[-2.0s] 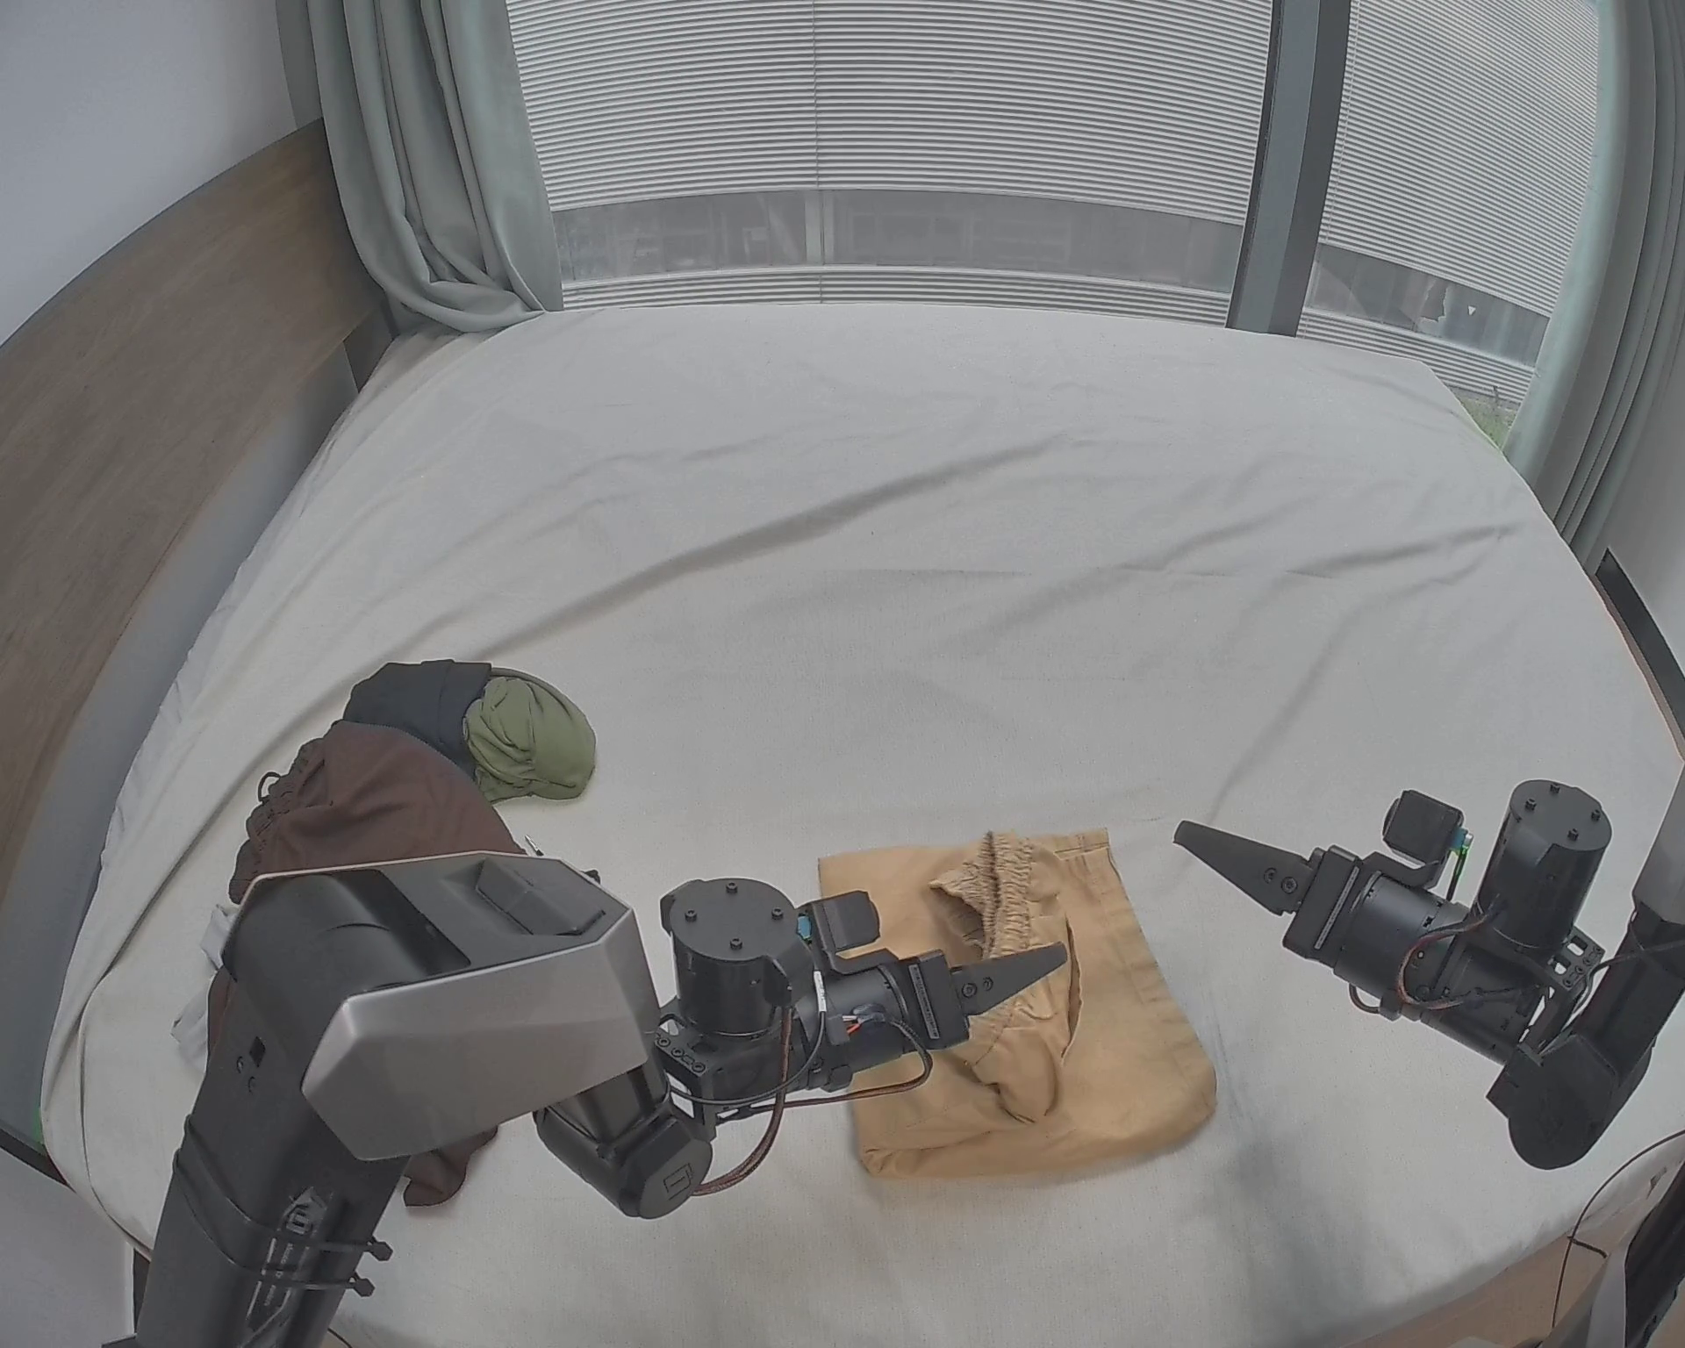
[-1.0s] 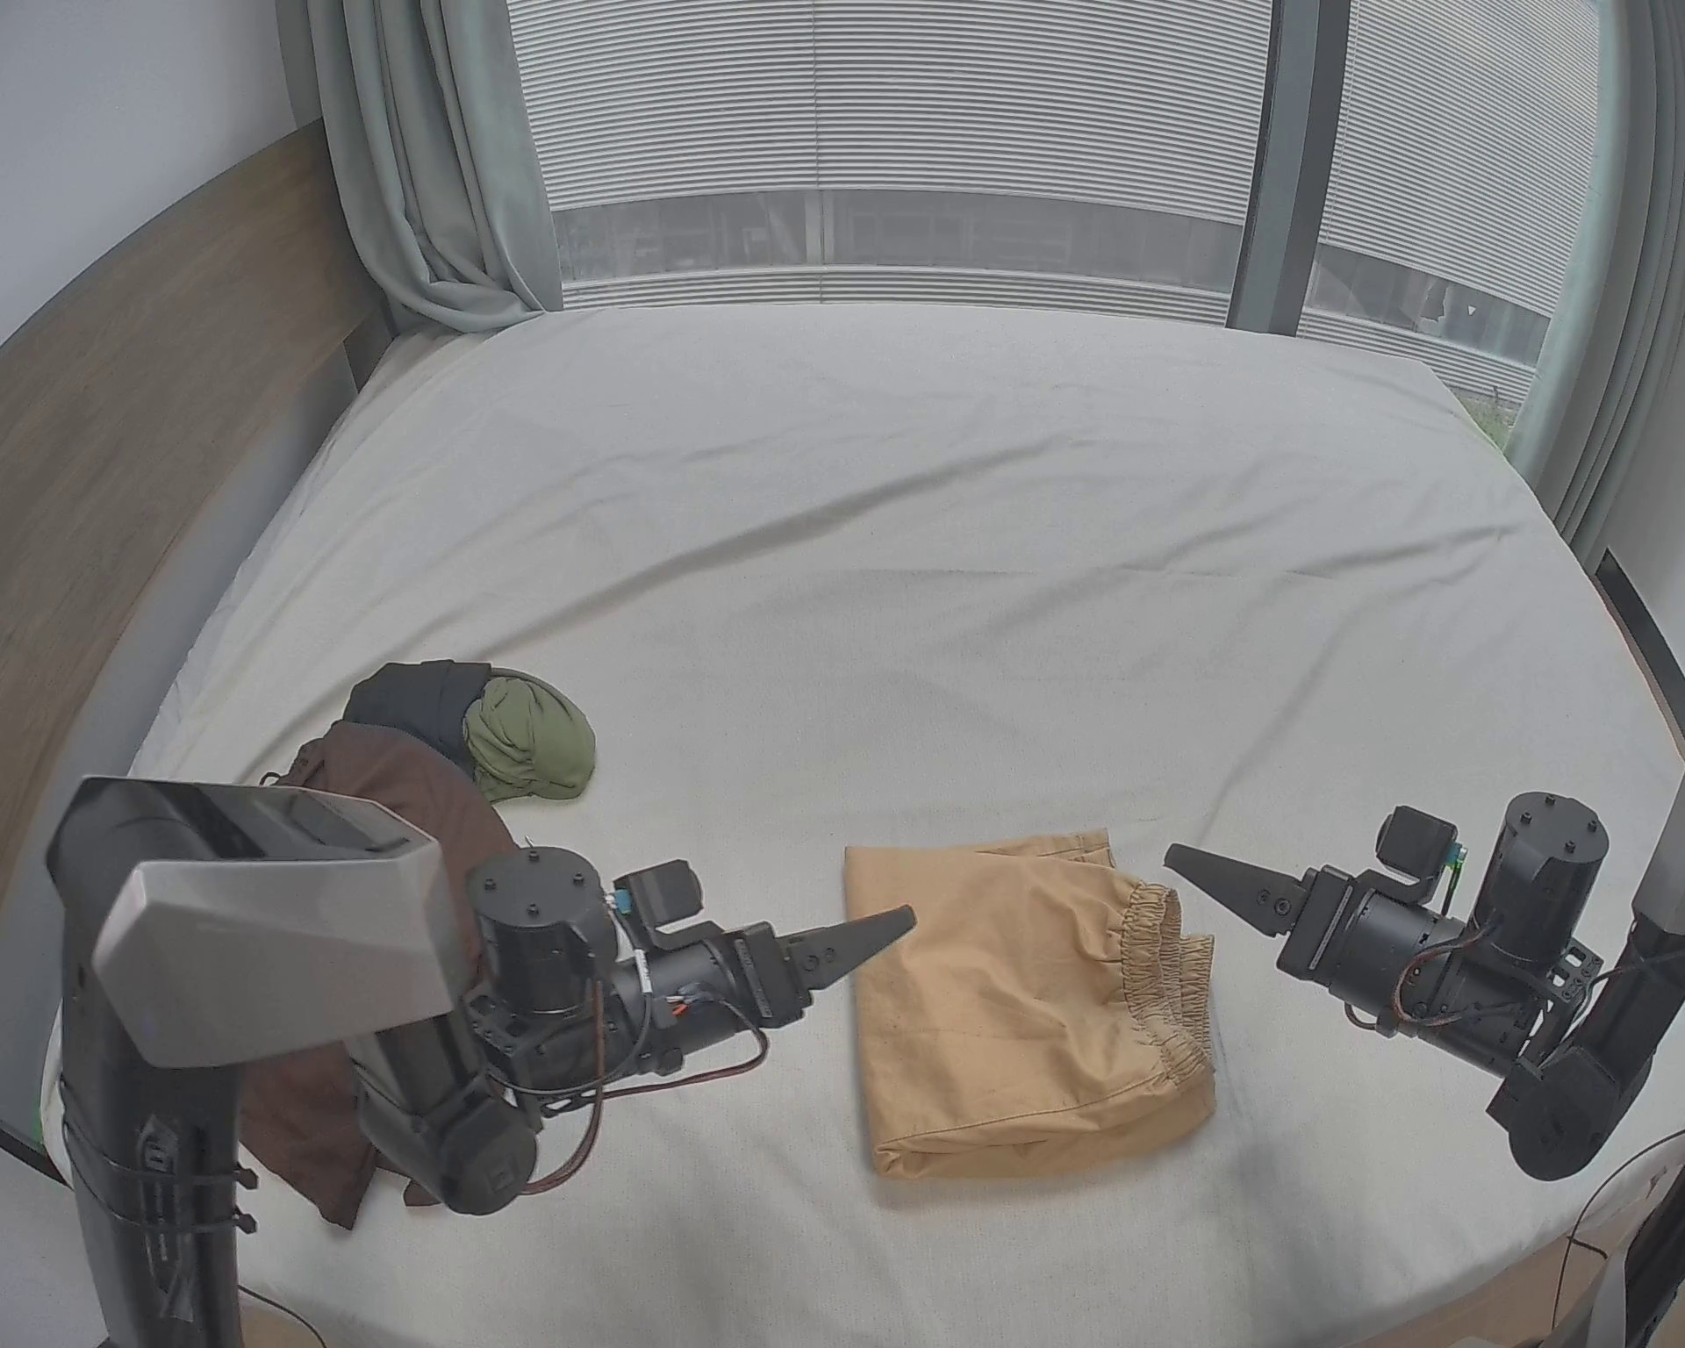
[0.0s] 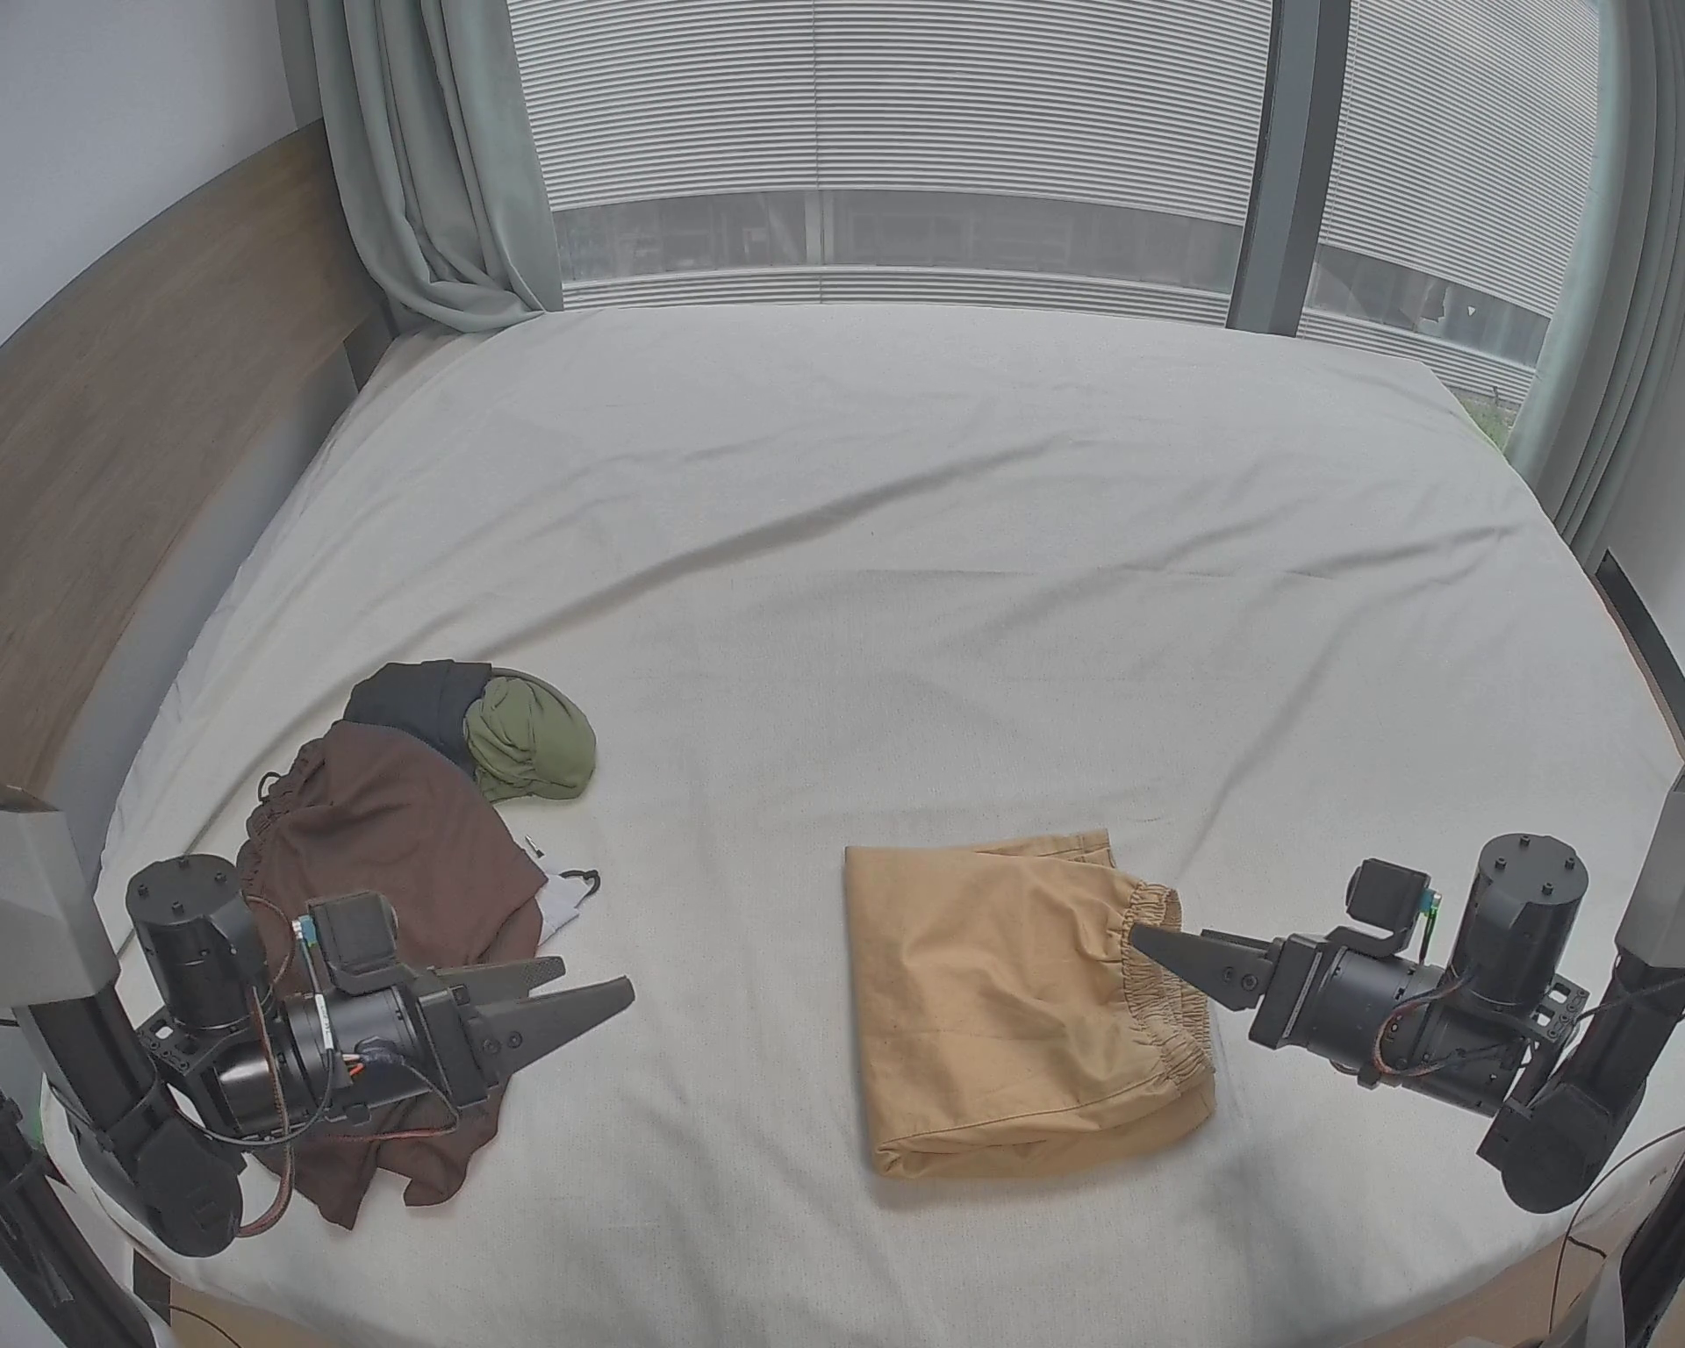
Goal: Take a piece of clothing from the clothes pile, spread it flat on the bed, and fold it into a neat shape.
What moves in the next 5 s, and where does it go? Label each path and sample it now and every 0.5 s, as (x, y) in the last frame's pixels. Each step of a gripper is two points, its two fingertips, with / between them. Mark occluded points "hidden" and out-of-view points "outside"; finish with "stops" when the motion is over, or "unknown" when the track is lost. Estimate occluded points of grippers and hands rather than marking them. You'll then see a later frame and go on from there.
tan shorts: (1024, 1008) (1024, 1008) (1024, 1008) (1024, 1008) (1024, 1008) (1025, 1007) (1026, 1006) (1024, 1000) (1024, 987) (1016, 924) (985, 849)
robot's left gripper: (560, 961)/(625, 988) (556, 1041)/(626, 1096) (559, 1055)/(628, 1109) stops
robot's right gripper: (1140, 924)/(1208, 929) (1164, 989)/(1243, 984) (1161, 1043)/(1241, 1044) (1141, 1059)/(1219, 1068) (1109, 1073)/(1187, 1087) (1079, 1066)/(1156, 1084) (1113, 1077)/(1126, 1080) (1110, 1055)/(1123, 1058) (1093, 970)/(1105, 971) (1070, 878)/(1082, 879) (1027, 758)/(1041, 763)

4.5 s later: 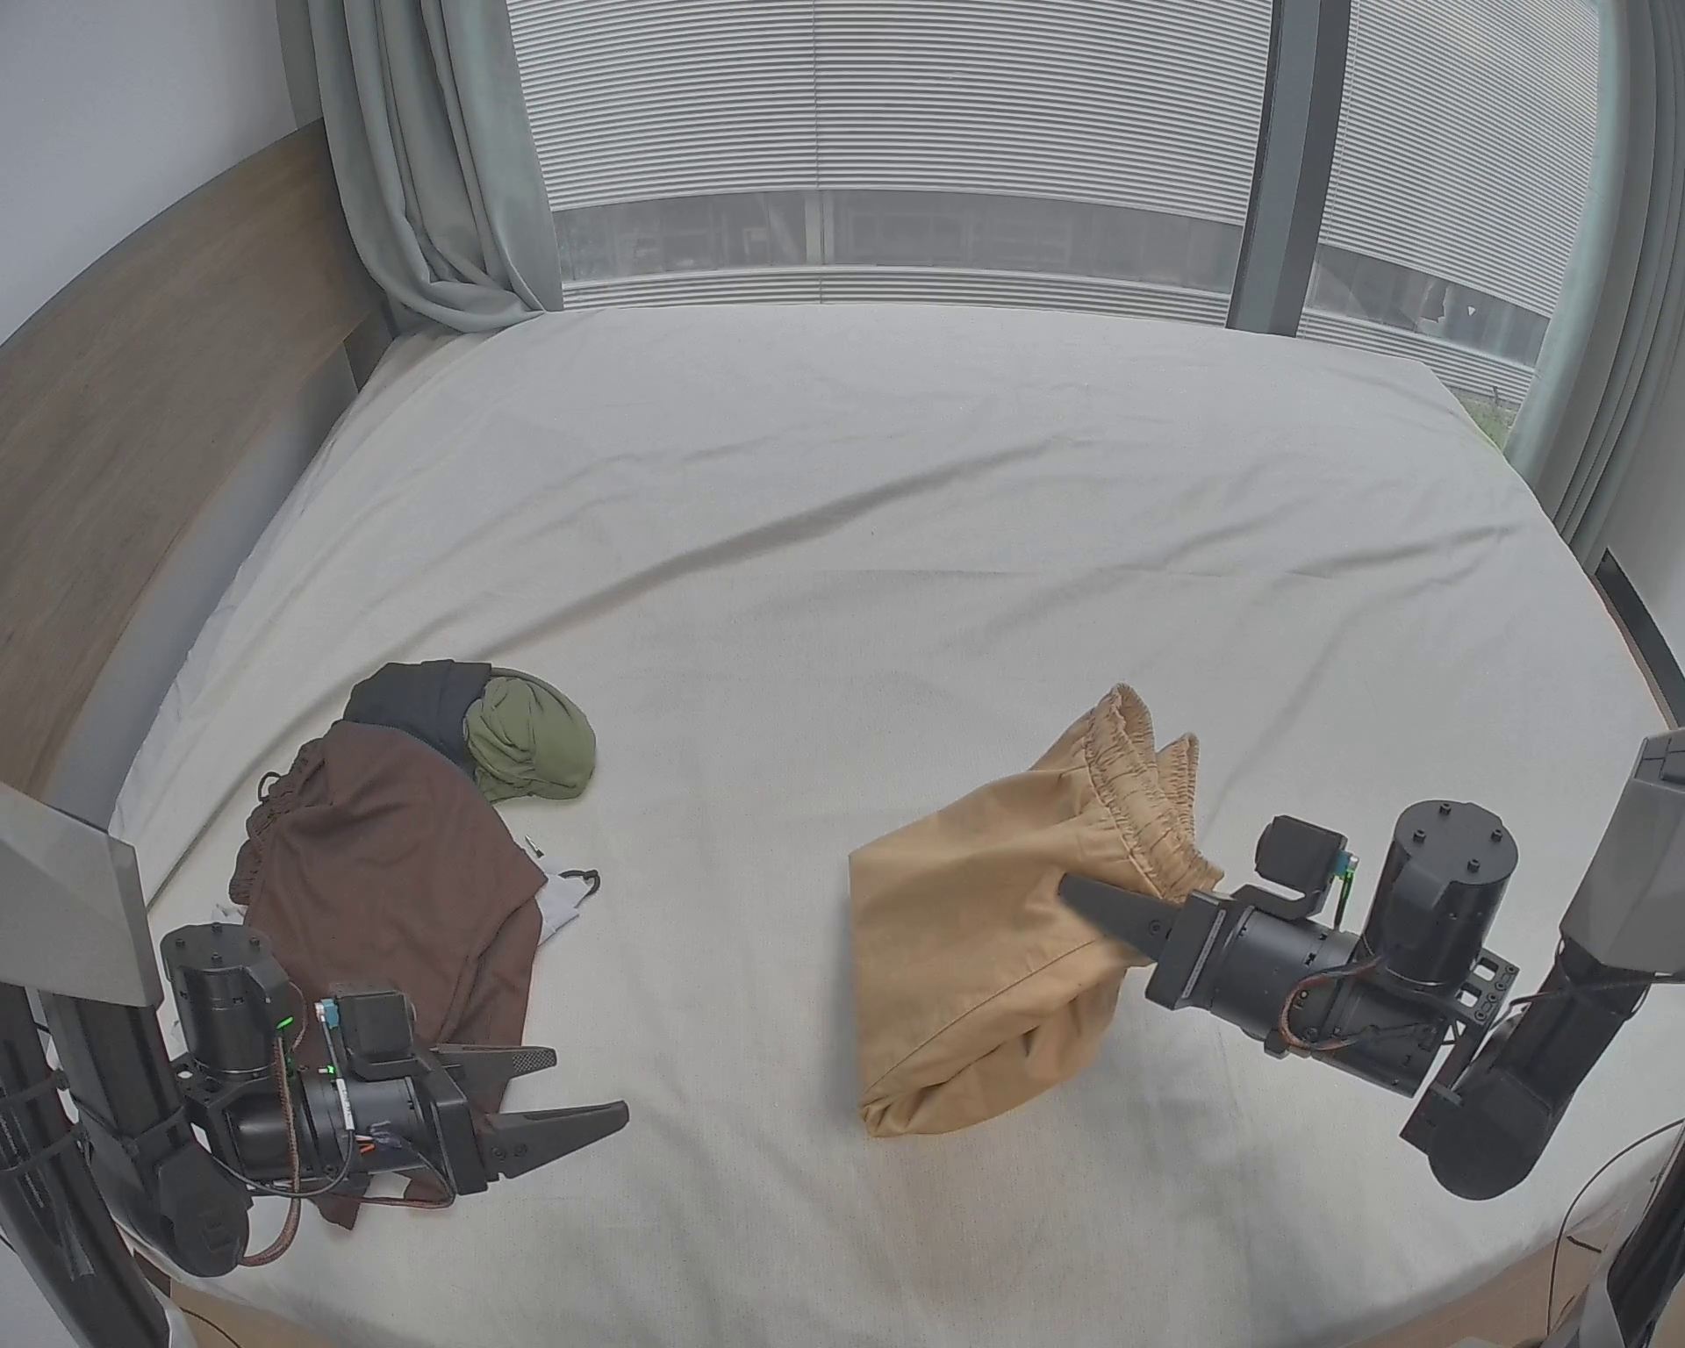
tan shorts: (1016, 924) (985, 849) (953, 774) (927, 726) (908, 719) (901, 751) (894, 783) (901, 799) (912, 811) stops
robot's right gripper: (1070, 878)/(1082, 879) (1027, 758)/(1041, 763) (992, 658)/(1006, 665) (970, 649)/(983, 655) (944, 635)/(958, 642) (922, 588)/(935, 595) (936, 739)/(949, 744) (958, 829)/(971, 833) (953, 822)/(1033, 849) (1039, 729)/(1117, 765) (945, 730)/(1034, 759)

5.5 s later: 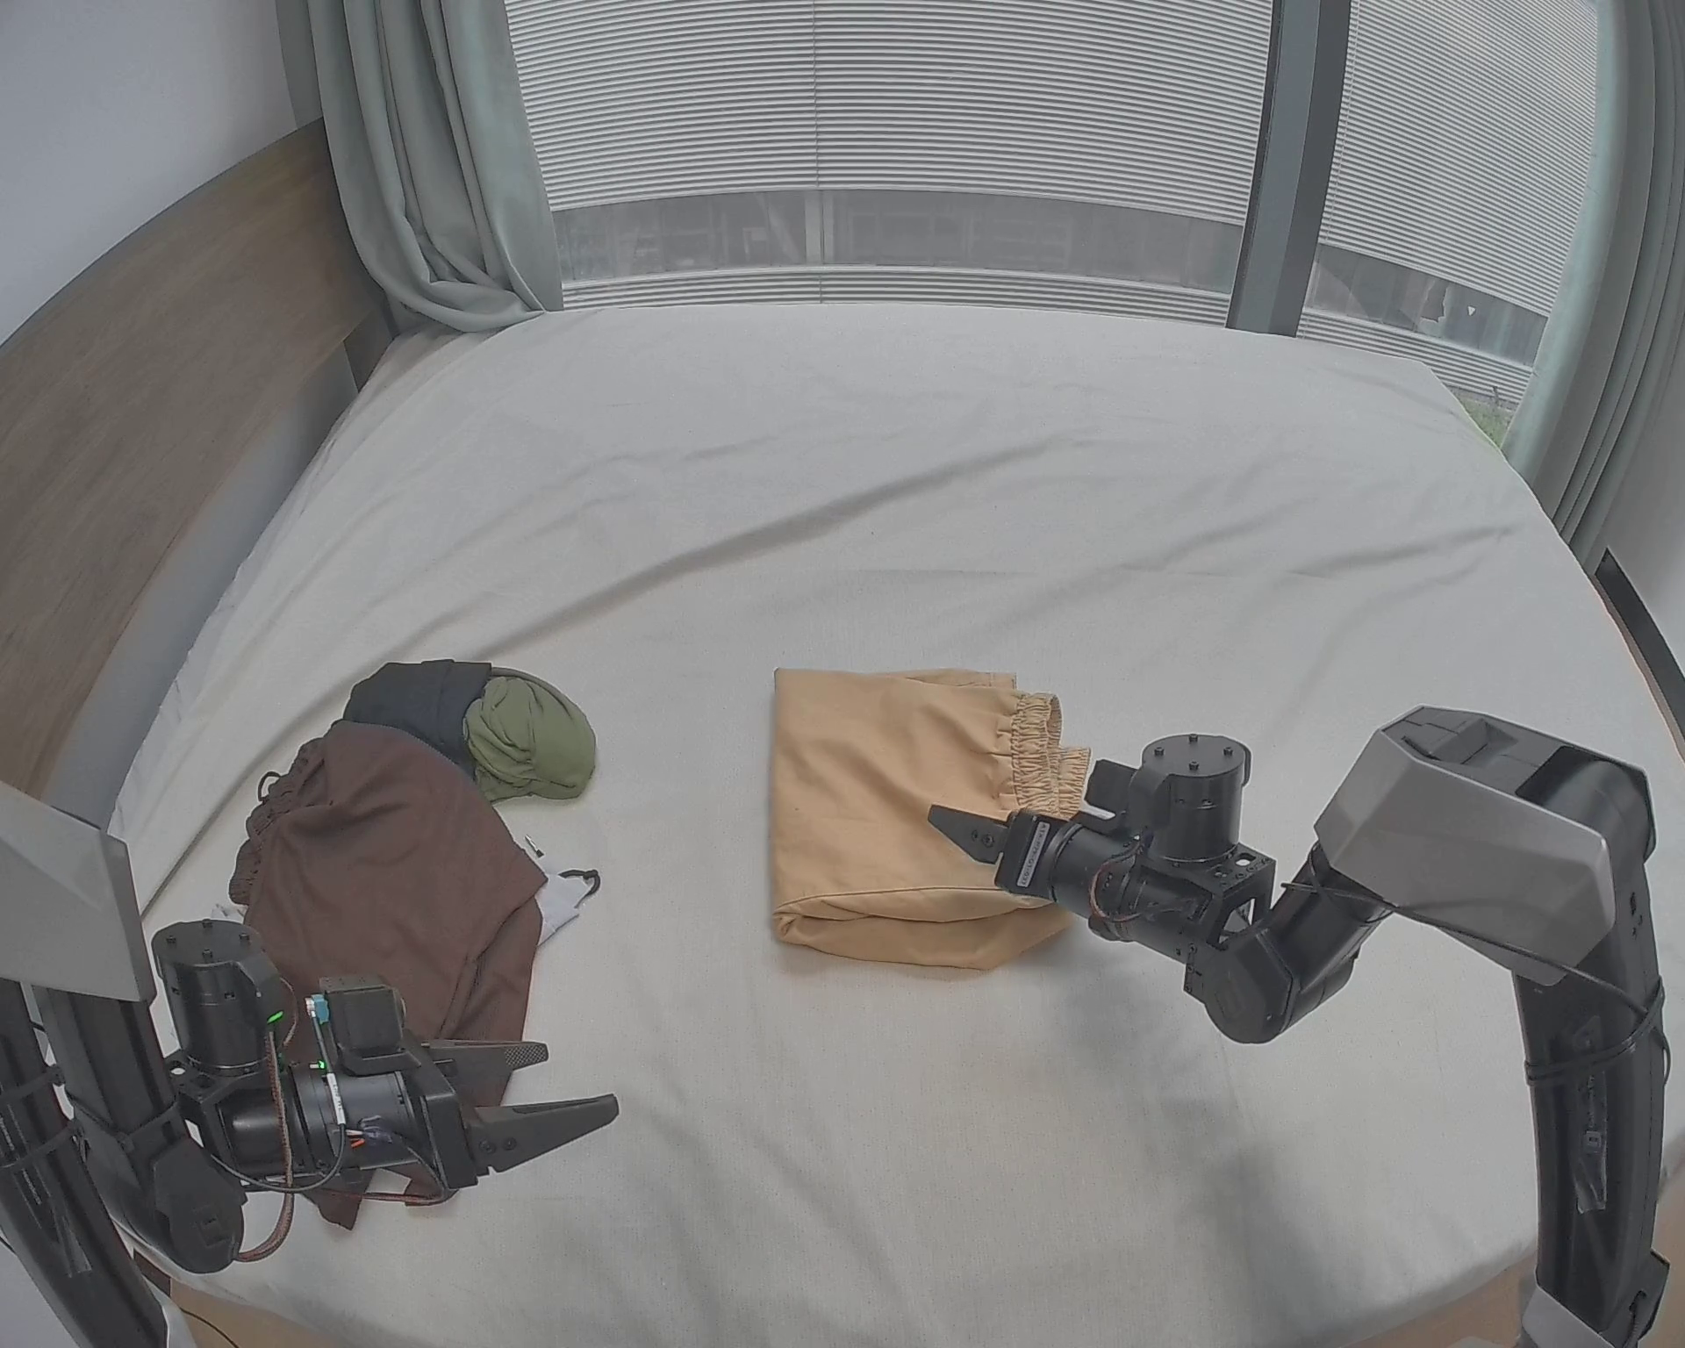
robot's left gripper: (544, 1048)/(610, 1105) (543, 1046)/(610, 1111) (538, 1026)/(602, 1100) (631, 1028)/(681, 1173) (538, 1032)/(522, 1317) (251, 1074)/(220, 1328) (101, 1115)/(155, 1329) (102, 1123)/(230, 1244) (82, 1124)/(177, 1186) (71, 1123)/(189, 1192) (77, 1128)/(197, 1199)
robot's right gripper: (938, 805)/(1027, 825) (944, 848)/(1032, 865) (988, 804)/(1078, 826) (1232, 638)/(1312, 668) (1599, 713)/(1628, 698) (1676, 1016)/outside (1623, 1084)/outside (1637, 1076)/outside (1639, 1074)/outside (1634, 1078)/outside (1601, 1111)/outside

